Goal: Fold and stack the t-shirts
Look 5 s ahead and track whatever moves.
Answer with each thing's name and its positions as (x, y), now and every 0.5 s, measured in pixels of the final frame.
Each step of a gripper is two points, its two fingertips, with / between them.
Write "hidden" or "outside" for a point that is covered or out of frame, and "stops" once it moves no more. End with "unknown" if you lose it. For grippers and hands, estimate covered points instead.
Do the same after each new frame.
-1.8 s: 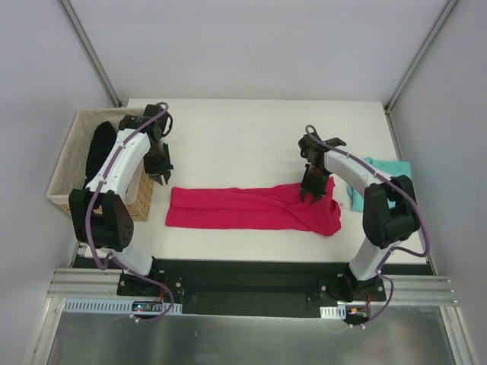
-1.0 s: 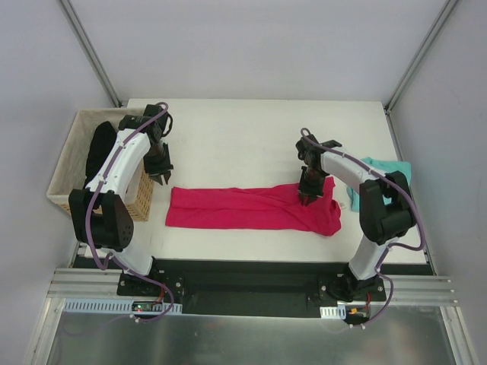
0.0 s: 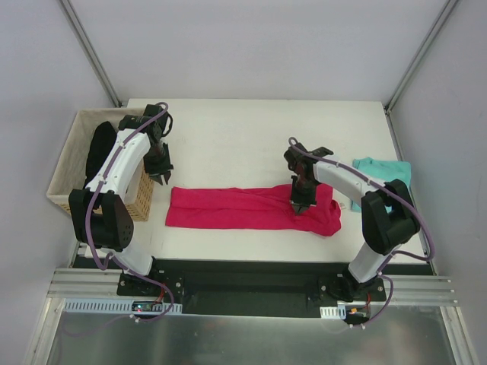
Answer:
robot's left gripper: (163, 183)/(166, 182) (163, 183)/(166, 183) (162, 185)/(166, 184) (162, 185)/(166, 184) (162, 185)/(166, 184) (162, 185)/(166, 184) (162, 185)/(166, 184) (163, 183)/(166, 183) (165, 196)/(168, 195) (171, 193)/(176, 192) (176, 183)/(181, 182)
robot's right gripper: (297, 214)/(297, 214) (298, 218)/(298, 218) (296, 220)/(296, 220) (303, 203)/(303, 203) (308, 191)/(308, 191) (313, 192)/(313, 192) (306, 200)/(306, 200) (304, 190)/(314, 191) (309, 177)/(319, 179) stops

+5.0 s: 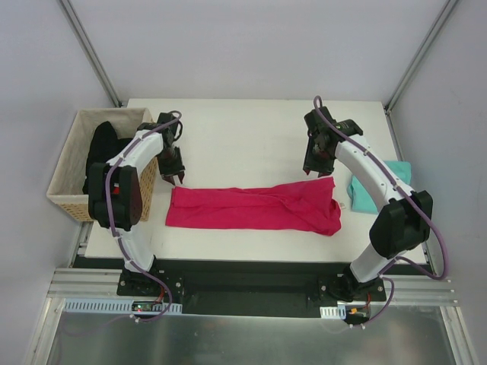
robot's left gripper: (176, 183)/(181, 182) (176, 184)/(182, 183) (177, 185)/(182, 183) (176, 188)/(182, 187) (175, 190)/(180, 189) (177, 190)/(178, 190) (174, 189)/(175, 189) (170, 195)/(171, 195) (169, 203)/(170, 203) (168, 212)/(170, 212) (166, 215)/(169, 215)

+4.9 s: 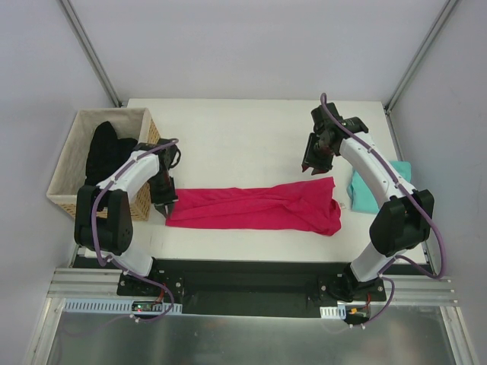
robot's left gripper: (166, 216)/(169, 216) (173, 202)/(176, 202) (179, 194)/(182, 193) (175, 190)/(178, 190) (171, 193)/(174, 192) stops
robot's right gripper: (304, 170)/(312, 173) (305, 169)/(313, 172) (307, 167)/(316, 169) (320, 167)/(328, 171) (319, 168)/(328, 172) (319, 171)/(331, 178) (323, 179)/(334, 186) (326, 175)/(334, 181) (332, 178)/(332, 178) stops

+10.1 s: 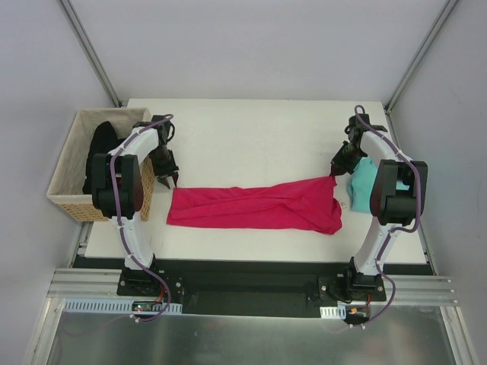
red t-shirt: (263, 206) (263, 206) (263, 205) (263, 205) (263, 201) (263, 198) stops
robot's left gripper: (170, 187)/(175, 185) (171, 189)/(176, 187) (174, 190)/(177, 189) (175, 189)/(176, 189) (174, 182)/(174, 182) (169, 181)/(170, 181) (169, 180)/(170, 180) (161, 183)/(181, 176) (164, 177)/(180, 171) (171, 197)/(190, 192) (174, 200)/(184, 197)
robot's right gripper: (332, 175)/(332, 175) (332, 175)/(332, 175) (332, 174)/(332, 174) (332, 174)/(332, 174) (332, 171)/(332, 171) (336, 170)/(336, 170) (337, 170)/(337, 170) (337, 161)/(343, 166) (330, 152)/(332, 153) (320, 180)/(328, 183) (313, 179)/(321, 182)

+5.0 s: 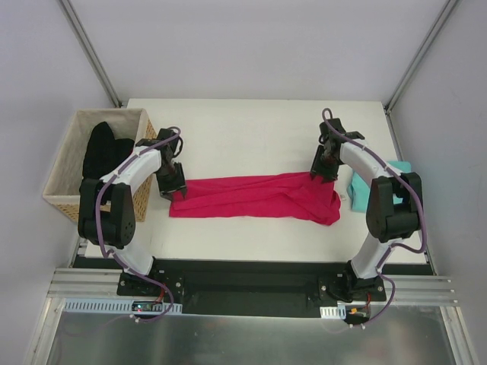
robot's left gripper: (174, 200)/(184, 197) (173, 201)/(185, 198) (174, 201)/(185, 198) (173, 203)/(185, 200) (173, 203)/(185, 200) (174, 202)/(185, 199) (174, 202)/(185, 199) (173, 202)/(185, 199) (173, 201)/(184, 198) (168, 198)/(180, 195) (162, 190)/(174, 186)
robot's right gripper: (313, 179)/(321, 182) (307, 180)/(315, 182) (301, 181)/(310, 183) (300, 189)/(306, 191) (304, 189)/(304, 189) (304, 193)/(305, 193) (307, 200)/(307, 200) (303, 203)/(313, 205) (306, 190)/(312, 192) (308, 168)/(313, 170) (306, 167)/(309, 170)

